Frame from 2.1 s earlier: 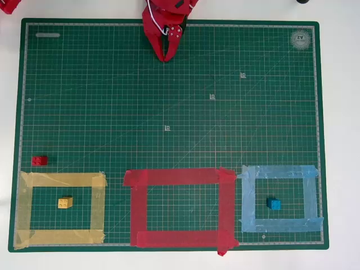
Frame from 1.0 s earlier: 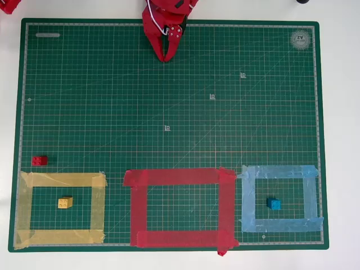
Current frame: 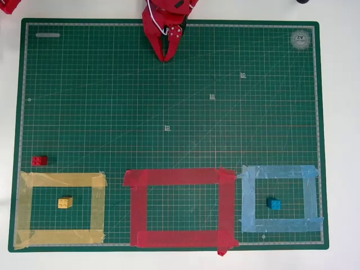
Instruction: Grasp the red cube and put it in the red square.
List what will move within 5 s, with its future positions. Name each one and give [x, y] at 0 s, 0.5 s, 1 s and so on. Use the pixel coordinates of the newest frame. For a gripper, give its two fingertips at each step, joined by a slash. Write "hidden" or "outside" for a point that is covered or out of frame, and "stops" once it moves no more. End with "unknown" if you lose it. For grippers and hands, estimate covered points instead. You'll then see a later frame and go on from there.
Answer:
gripper: [164, 62]/[164, 62] [164, 62]/[164, 62] [159, 65]/[159, 65] [66, 90]/[66, 90] [33, 125]/[33, 125] [45, 140]/[48, 142] [45, 148]/[53, 154] [38, 154]/[54, 165] [39, 153]/[56, 164] [35, 154]/[51, 166] [34, 157]/[50, 168]

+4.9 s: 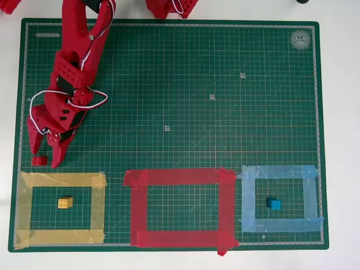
red cube: [39, 161] [39, 161] [39, 161] [39, 162] [37, 167] [34, 172] [90, 171] [166, 185] [175, 194] [166, 199] [166, 198]
gripper: [35, 156]/[51, 168] [34, 158]/[49, 170] [35, 158]/[49, 170] [35, 160]/[47, 171] [35, 160]/[40, 165] [35, 167]/[40, 172] [80, 172]/[87, 176] [177, 185]/[185, 185] [176, 195]/[183, 195] [161, 201]/[169, 202] [162, 201]/[170, 201]

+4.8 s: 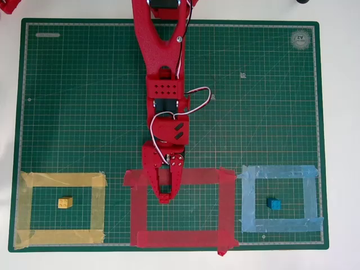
gripper: [162, 200]/[169, 201] [165, 200]/[172, 200] [166, 196]/[173, 196] [166, 196]/[173, 196] [163, 196]/[174, 197] [163, 196]/[174, 197] [159, 196]/[171, 197] [165, 190]/[178, 191] [166, 187]/[166, 187] [166, 187]/[166, 187] [166, 196]/[166, 196]

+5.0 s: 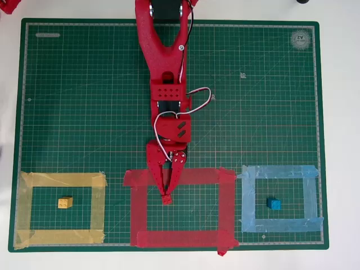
gripper: [166, 196]/[166, 196] [166, 201]/[166, 201] [166, 203]/[166, 203] [165, 191]/[165, 191] [171, 116]/[171, 116] [162, 88]/[162, 88] [161, 66]/[161, 66] [162, 61]/[162, 61] stops

